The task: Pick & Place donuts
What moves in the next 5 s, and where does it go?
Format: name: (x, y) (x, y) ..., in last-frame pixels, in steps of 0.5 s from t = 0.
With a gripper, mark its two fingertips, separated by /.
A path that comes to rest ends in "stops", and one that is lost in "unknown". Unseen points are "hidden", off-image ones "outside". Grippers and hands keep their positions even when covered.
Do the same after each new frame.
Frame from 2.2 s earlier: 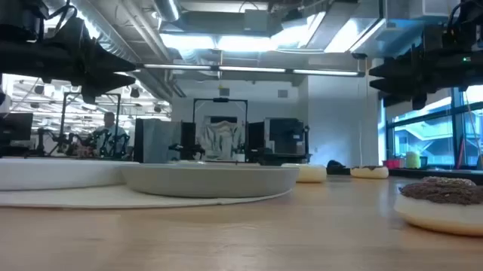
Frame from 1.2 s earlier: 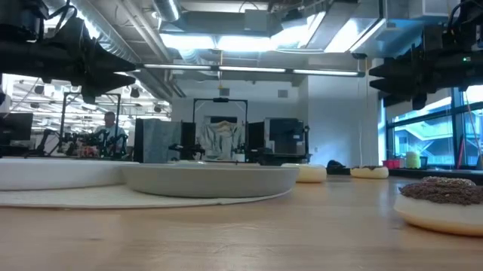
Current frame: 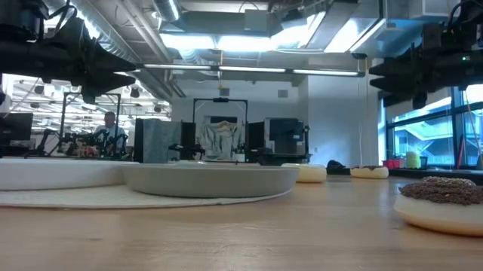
orange frosted donut: hidden hidden hidden hidden hidden hidden hidden hidden hidden (115, 99) (78, 142)
robot's left gripper: (135, 79)/(135, 68) (135, 79)/(135, 68) (134, 81)/(136, 69) (133, 90)/(139, 82) (118, 125)/(129, 123) (102, 157)/(115, 157) (95, 169)/(106, 170) (101, 165)/(102, 165) (125, 130)/(125, 130) (115, 103)/(115, 103) (78, 144)/(79, 144)
robot's right gripper: (368, 73)/(369, 84) (369, 79)/(373, 89) (372, 82)/(377, 93) (375, 85)/(382, 95) (376, 85)/(382, 95) (376, 86)/(383, 96) stops

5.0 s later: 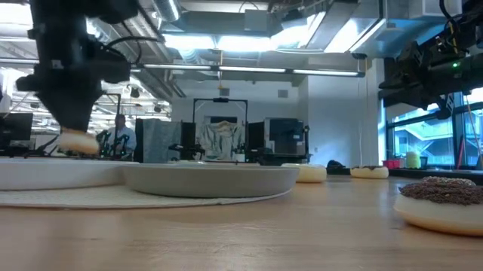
orange frosted donut: (78, 142) (60, 157) (59, 159) (57, 162) stops
robot's left gripper: (78, 144)/(79, 144) (63, 160)/(64, 160) (63, 159)/(65, 160) (53, 159)/(61, 162) (43, 130)/(53, 134) outside/(10, 80) outside outside outside outside outside

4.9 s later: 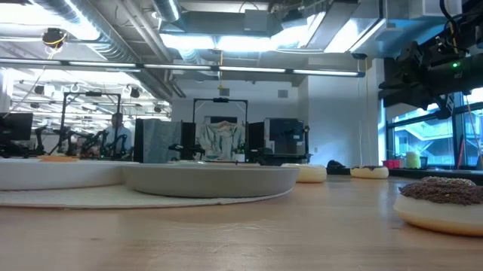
blue sprinkled donut: hidden hidden hidden (29, 150) (27, 164) (25, 166) (21, 165) (19, 164) (35, 154) (40, 162) (50, 154)
robot's left gripper: outside outside/(1, 117) (17, 141)/(23, 142) (21, 146)/(26, 147) (19, 165)/(26, 166) (20, 164)/(28, 166) outside/(20, 168) outside/(16, 168) (14, 148)/(36, 152) (16, 163)/(39, 166) (17, 167)/(41, 168)
robot's right gripper: (378, 88)/(386, 97) (380, 89)/(388, 97) (381, 89)/(389, 98) (381, 89)/(389, 98) (381, 89)/(389, 98) (381, 89)/(389, 98) (381, 89)/(389, 98) (381, 89)/(389, 98) (379, 88)/(387, 96) (370, 67)/(373, 78) (354, 20)/(352, 30)

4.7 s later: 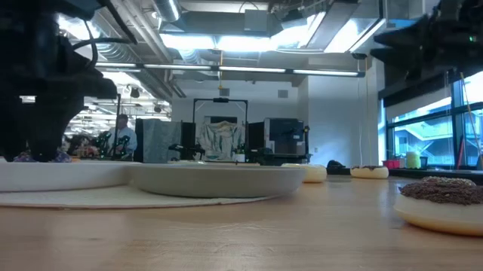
blue sprinkled donut: (42, 163) (56, 148) (59, 130) (56, 114) (57, 114) (57, 117) (57, 120) (57, 128) (54, 144) (52, 160) (52, 163)
robot's left gripper: (19, 166)/(43, 168) (21, 159)/(46, 159) (51, 124)/(73, 118) (37, 121)/(58, 116) (39, 121)/(60, 116) (41, 121)/(62, 115) (35, 127)/(59, 122) (36, 128)/(60, 123) (47, 116)/(67, 110) (114, 88)/(128, 81) (125, 100)/(136, 96)
robot's right gripper: (372, 40)/(369, 52) (326, 28)/(326, 37) (252, 41)/(253, 50) (169, 70)/(172, 79) (94, 70)/(106, 83) (50, 77)/(68, 89) (51, 89)/(69, 99) (52, 113)/(70, 120) (70, 62)/(85, 73) (238, 78)/(243, 86) (297, 151)/(306, 152)

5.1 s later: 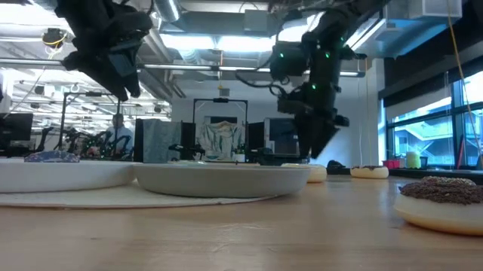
white glazed donut: (303, 173) (304, 173) (297, 168) (238, 99) (232, 158) (230, 159) (228, 161) (228, 166) stops
robot's left gripper: (128, 100)/(138, 96) (134, 102)/(143, 99) (133, 103)/(143, 100) (132, 103)/(141, 101) (132, 104)/(140, 101) (132, 104)/(140, 101) (132, 104)/(140, 101) (131, 104)/(139, 101) (126, 106)/(133, 103) (126, 106)/(131, 102) (176, 63)/(168, 49)
robot's right gripper: (301, 159)/(311, 160) (305, 172)/(313, 173) (298, 160)/(298, 160) (245, 96)/(246, 96) (238, 151)/(239, 151) (235, 151)/(237, 153) (232, 150)/(240, 154) (224, 121)/(233, 127) (245, 58)/(248, 66) (342, 84)/(345, 90) (361, 112)/(363, 114)

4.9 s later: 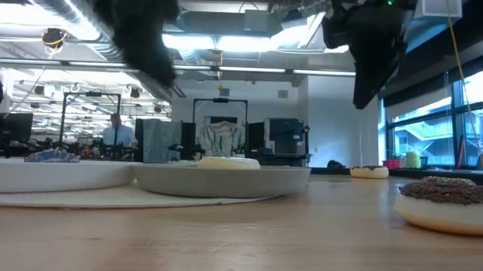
pink frosted donut: hidden hidden hidden hidden hidden (71, 131) (210, 120) (216, 138) (222, 156) (226, 156) (227, 163)
robot's left gripper: (172, 84)/(174, 75) (91, 78)/(43, 47) outside outside outside (109, 83)/(107, 81) (221, 127)/(222, 126) (218, 161)/(220, 160) (218, 161)/(221, 159) (216, 163)/(225, 157) (214, 153)/(225, 144)
robot's right gripper: (357, 107)/(359, 110) (361, 112)/(361, 115) (344, 105)/(343, 108) (344, 105)/(343, 108) (344, 105)/(343, 108) (344, 105)/(343, 108) (345, 106)/(344, 109) (352, 110)/(350, 113) stops

